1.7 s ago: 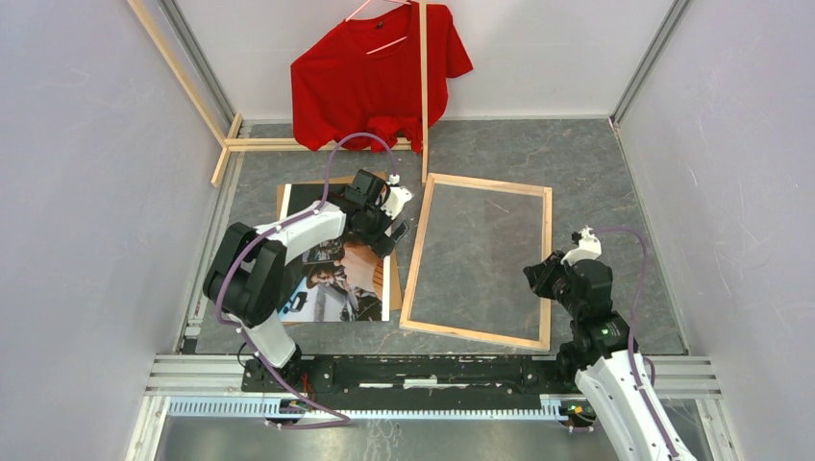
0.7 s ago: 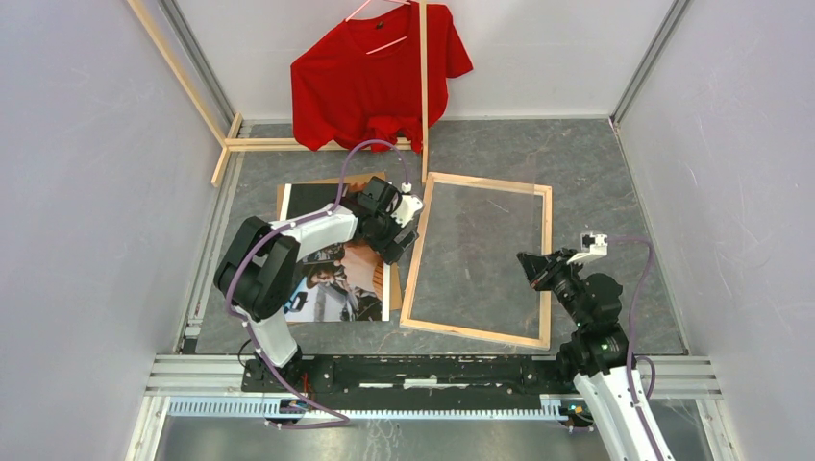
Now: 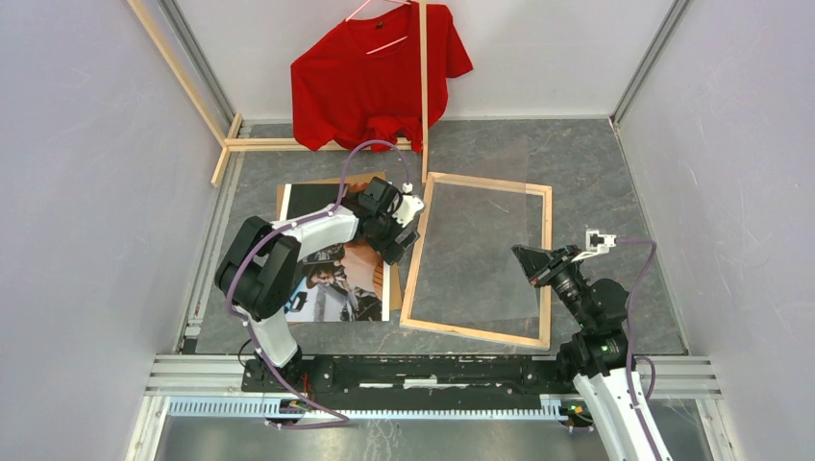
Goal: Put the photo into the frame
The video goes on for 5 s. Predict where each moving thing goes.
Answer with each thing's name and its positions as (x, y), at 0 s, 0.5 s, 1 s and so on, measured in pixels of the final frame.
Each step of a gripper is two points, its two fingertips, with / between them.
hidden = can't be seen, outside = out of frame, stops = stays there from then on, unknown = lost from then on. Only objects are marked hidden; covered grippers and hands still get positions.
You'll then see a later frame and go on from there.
robot's right gripper: (513, 246)/(513, 246) (511, 245)/(511, 245) (508, 240)/(508, 240) (507, 239)/(507, 239) (501, 238)/(501, 238) (495, 241)/(495, 241) (488, 240)/(503, 242) (496, 244)/(520, 248) (507, 243)/(530, 249) (512, 239)/(535, 245) (524, 235)/(530, 236)

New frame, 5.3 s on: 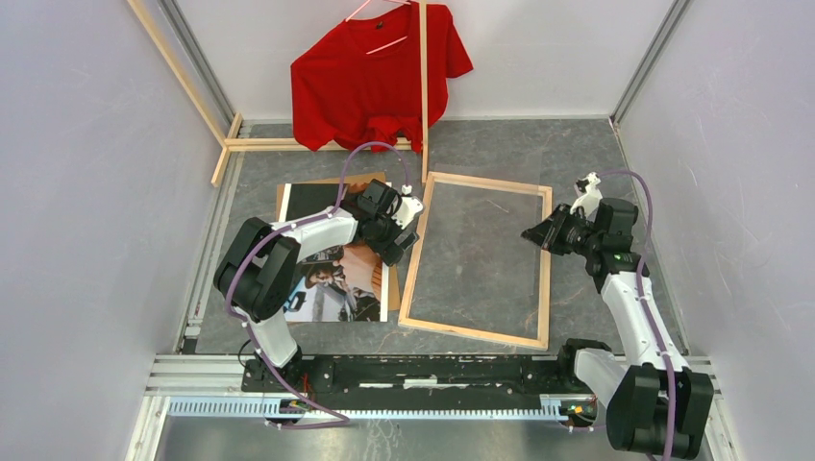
clear plastic sheet: (479, 250) (479, 242) (480, 234) (480, 226) (477, 233) (476, 244) (477, 247) (476, 243) (475, 243) (474, 247) (473, 251)
robot's left gripper: (378, 236)/(398, 259) (378, 236)/(398, 259) (377, 236)/(398, 258) (368, 230)/(390, 250) (368, 230)/(390, 250) (369, 230)/(390, 250) (370, 231)/(391, 251) (372, 232)/(393, 253) (373, 233)/(394, 253) (356, 214)/(380, 229) (344, 204)/(369, 219)
robot's right gripper: (523, 233)/(524, 233) (516, 215)/(516, 215) (514, 211)/(514, 211) (513, 207)/(513, 207) (508, 233)/(508, 233) (505, 231)/(514, 232) (514, 226)/(523, 227) (521, 225)/(521, 225) (521, 208)/(521, 208) (521, 185)/(521, 185) (509, 230)/(509, 230)

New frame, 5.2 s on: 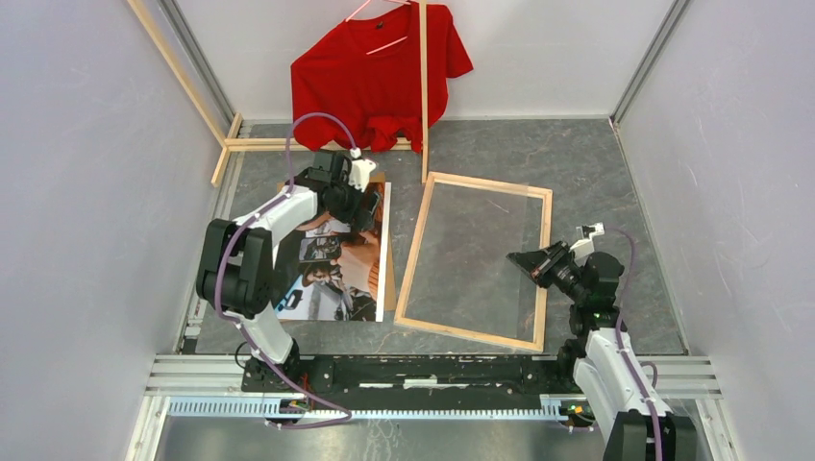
robot's left gripper: (347, 211)/(372, 226) (363, 225)/(386, 244) (365, 226)/(388, 245) (367, 227)/(389, 246) (367, 226)/(389, 246) (367, 227)/(390, 247) (368, 228)/(390, 248) (368, 228)/(390, 248) (369, 228)/(391, 248) (373, 230)/(394, 251) (380, 229)/(401, 250)
robot's right gripper: (509, 254)/(509, 254) (519, 250)/(519, 250) (524, 253)/(524, 253) (525, 254)/(525, 254) (524, 256)/(524, 256) (518, 262)/(518, 262) (524, 250)/(524, 250) (526, 249)/(526, 249) (530, 250)/(530, 250) (524, 250)/(524, 250) (518, 242)/(518, 242)

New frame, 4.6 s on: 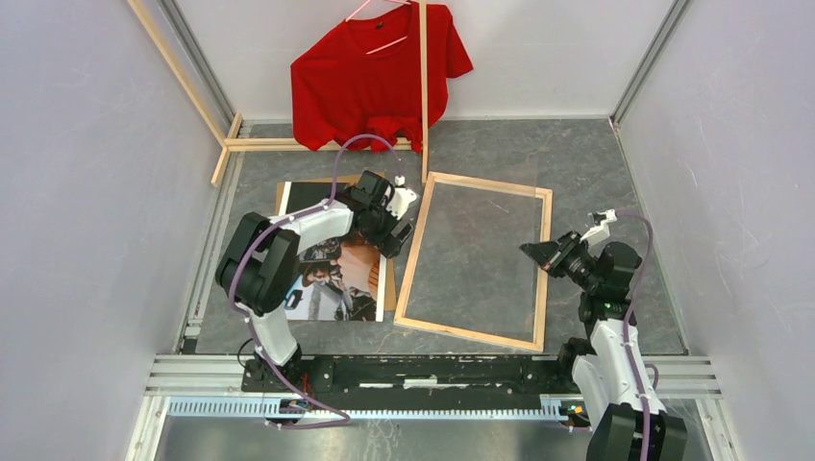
robot's right gripper: (521, 246)/(521, 246) (518, 241)/(518, 241) (522, 247)/(522, 247) (525, 251)/(525, 251) (521, 254)/(540, 263) (521, 255)/(542, 265) (520, 255)/(541, 264) (514, 261)/(538, 268) (512, 252)/(539, 259) (523, 254)/(555, 260) (516, 257)/(546, 263)

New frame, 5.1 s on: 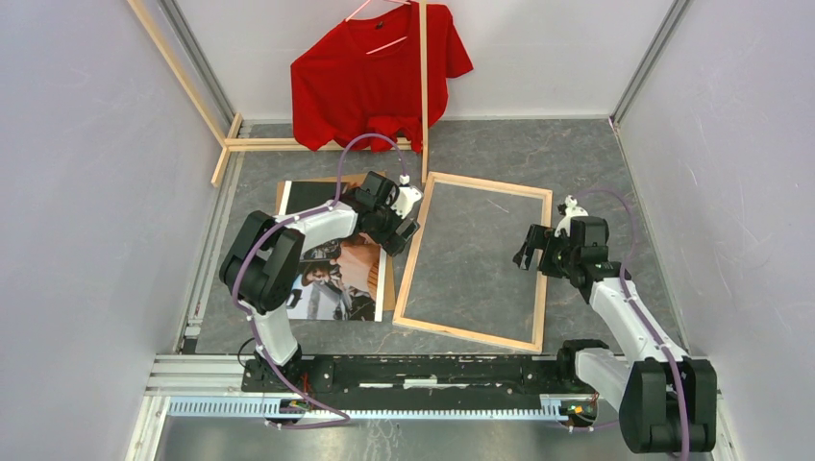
robot's right gripper: (515, 258)/(545, 264) (514, 258)/(543, 264) (512, 255)/(541, 261) (511, 250)/(541, 255) (511, 246)/(541, 251) (510, 242)/(541, 246) (510, 238)/(540, 242) (486, 249)/(511, 253) (494, 229)/(523, 231) (512, 229)/(544, 229) (512, 225)/(544, 226)

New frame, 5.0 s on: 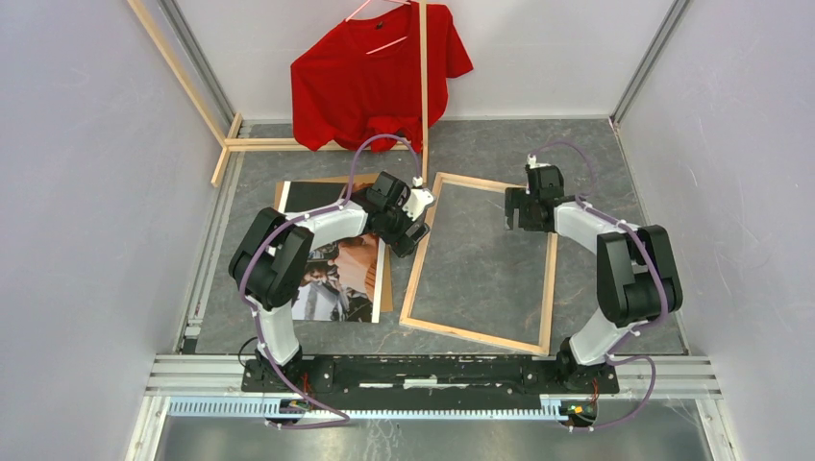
wooden picture frame: (485, 261) (485, 261) (485, 260) (480, 242) (479, 233) (483, 230) (482, 226) (480, 224) (478, 223) (478, 223) (479, 234)
clear plastic sheet: (485, 261) (485, 261) (485, 260) (480, 242) (479, 233) (483, 230) (482, 226) (480, 224) (478, 223) (478, 223) (479, 234)
robot's left gripper: (391, 228)/(410, 250) (392, 228)/(411, 251) (398, 228)/(416, 251) (389, 223)/(408, 247) (395, 224)/(414, 248) (390, 229)/(408, 254) (431, 188)/(449, 219) (478, 217)/(496, 253) (466, 224)/(485, 257) (448, 229)/(449, 231) (433, 209)/(433, 209)
robot's right gripper: (512, 224)/(544, 225) (543, 224)/(576, 233) (524, 253)/(553, 263) (528, 210)/(547, 221) (504, 225)/(511, 230) (507, 211)/(513, 217) (506, 203)/(508, 211) (492, 198)/(494, 205) (490, 197)/(493, 204) (489, 204)/(497, 209) (502, 241)/(513, 244)

